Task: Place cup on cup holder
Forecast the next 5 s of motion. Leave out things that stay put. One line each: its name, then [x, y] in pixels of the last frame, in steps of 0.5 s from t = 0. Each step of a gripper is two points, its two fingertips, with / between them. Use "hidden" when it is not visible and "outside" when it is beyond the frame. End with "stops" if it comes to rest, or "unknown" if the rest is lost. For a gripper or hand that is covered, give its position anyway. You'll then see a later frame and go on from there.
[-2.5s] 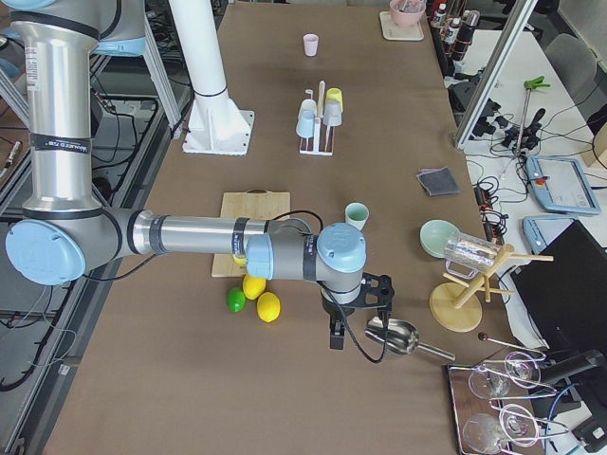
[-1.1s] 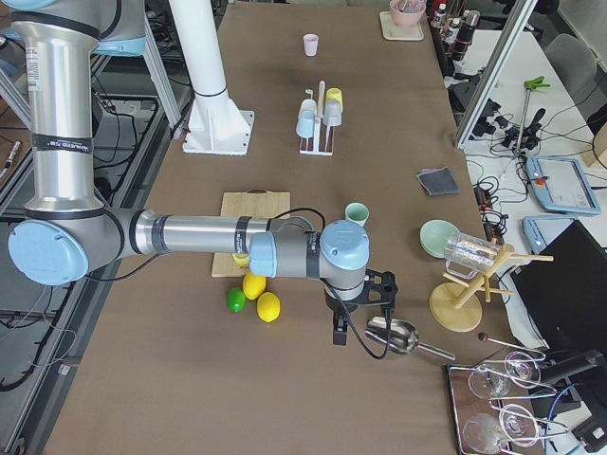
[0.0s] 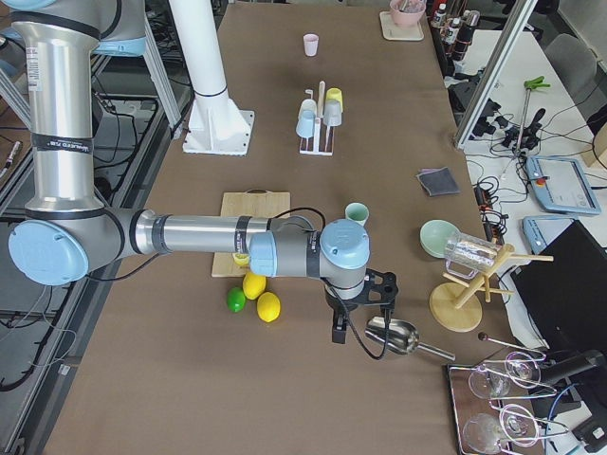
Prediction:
robot's left gripper: outside/[339, 3] [348, 1]/[340, 11] outside/[341, 10] [349, 7]/[334, 16] [341, 19]/[324, 23] [335, 30]/[318, 30] [326, 41]/[310, 39] [326, 41]/[309, 41] [324, 40]/[307, 41] [323, 43]/[307, 45] [320, 43]/[304, 45]
robot's right gripper: [346, 301]/[341, 336] [346, 299]/[342, 335] [349, 285]/[348, 319] [351, 255]/[356, 285] [356, 228]/[364, 253] [359, 203]/[367, 225] [370, 196]/[380, 216] [377, 196]/[390, 215] [377, 192]/[390, 211] [367, 187]/[383, 205] [357, 191]/[373, 207]

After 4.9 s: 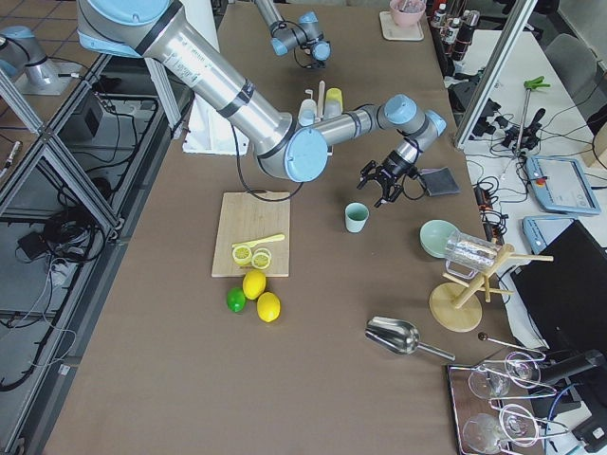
pink cup: [311, 45] hidden hidden hidden hidden hidden hidden hidden hidden hidden [357, 17]
robot's left gripper: [320, 44]/[304, 45] [318, 43]/[302, 44] [317, 41]/[301, 43] [316, 41]/[300, 43] [316, 40]/[300, 42] [314, 39]/[299, 40] [313, 38]/[301, 39] [318, 31]/[306, 32] [337, 20]/[325, 22] [354, 16]/[341, 19] [363, 12]/[349, 16]
robot's right gripper: [358, 190]/[374, 207] [354, 192]/[372, 207] [350, 198]/[369, 214] [347, 201]/[365, 216] [348, 206]/[369, 220] [347, 210]/[368, 223] [346, 213]/[367, 227] [346, 214]/[367, 228] [344, 212]/[365, 226] stops

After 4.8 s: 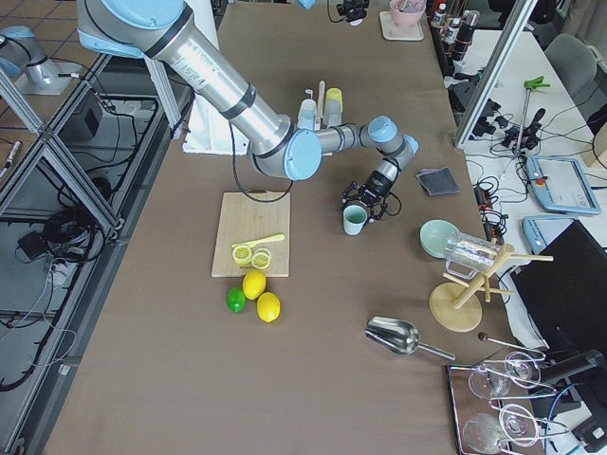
mint green cup: [355, 220] [354, 219] [355, 213] [363, 197] [370, 180] hidden hidden hidden hidden hidden hidden
pink cup: [355, 16] [359, 18] [361, 24] [358, 36] [354, 47] [343, 49] [329, 46] [311, 49] [293, 58] [302, 66] [311, 73]
robot's left gripper: [359, 14]/[346, 18] [366, 14]/[353, 19] [370, 23]/[357, 29] [376, 42]/[364, 49] [369, 52]/[355, 59] [353, 58]/[339, 64] [341, 52]/[327, 58] [316, 53]/[301, 57] [301, 67]/[285, 69] [313, 74]/[298, 78] [322, 79]/[307, 84]
robot's right gripper: [341, 212]/[362, 227] [340, 214]/[360, 228] [342, 215]/[359, 226] [347, 209]/[364, 219] [357, 184]/[373, 195] [368, 152]/[383, 163] [377, 129]/[392, 140] [379, 126]/[395, 137] [385, 133]/[403, 141] [393, 137]/[413, 141] [384, 118]/[402, 123]

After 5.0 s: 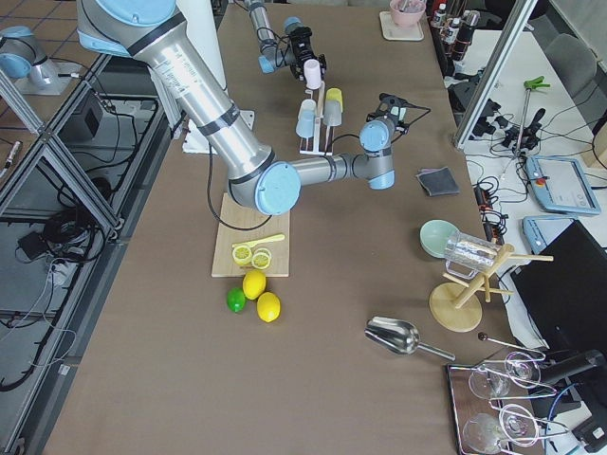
mint green cup: hidden hidden [360, 93] [347, 98] [338, 102] [335, 106] [335, 108] [335, 109] [336, 110] [334, 116] [332, 121]
pink cup: [312, 74] [311, 77] [309, 82] [307, 88] [307, 95] [308, 101] stops
robot's left gripper: [322, 80]/[307, 85] [320, 84]/[305, 89] [318, 87]/[303, 91] [317, 89]/[301, 93] [318, 86]/[297, 91] [318, 85]/[297, 91] [318, 85]/[297, 91] [320, 81]/[299, 87] [326, 70]/[306, 78] [337, 62]/[319, 72] [337, 60]/[321, 71]
robot's right gripper: [383, 116]/[401, 122] [373, 98]/[391, 103] [344, 89]/[361, 93] [333, 97]/[351, 100] [329, 99]/[347, 103] [329, 102]/[346, 106] [329, 103]/[346, 107] [329, 104]/[346, 108] [329, 105]/[346, 109] [327, 107]/[349, 112] [330, 115]/[353, 120]

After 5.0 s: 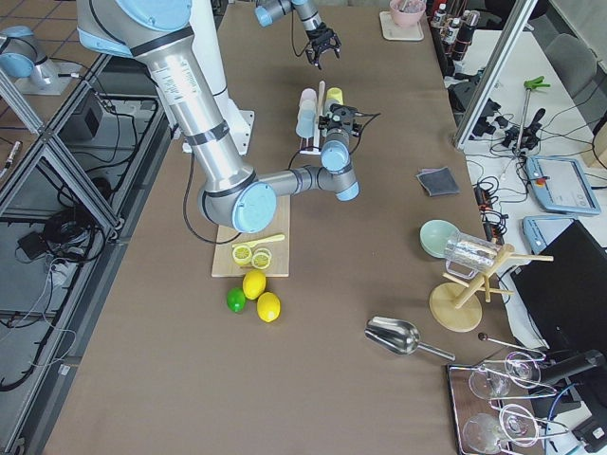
robot's left gripper: [337, 60]/[321, 70] [335, 52]/[320, 62] [344, 27]/[333, 36] outside/[337, 9] outside/[327, 0] outside stops
robot's right gripper: [330, 117]/[353, 122] [343, 151]/[366, 159] [355, 188]/[376, 203] [361, 220]/[376, 243] [363, 250]/[371, 277] [344, 283]/[344, 313] [341, 300]/[338, 331] [346, 293]/[342, 325] [343, 296]/[339, 329] [341, 303]/[335, 339] [341, 307]/[335, 344]

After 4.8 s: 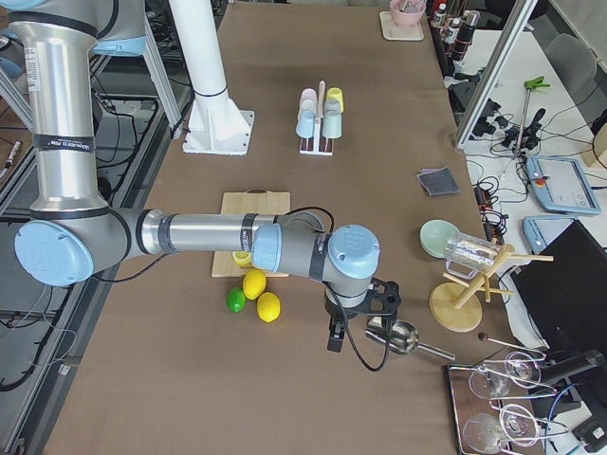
robot's left gripper: outside outside outside outside outside outside outside outside/[332, 3] stops

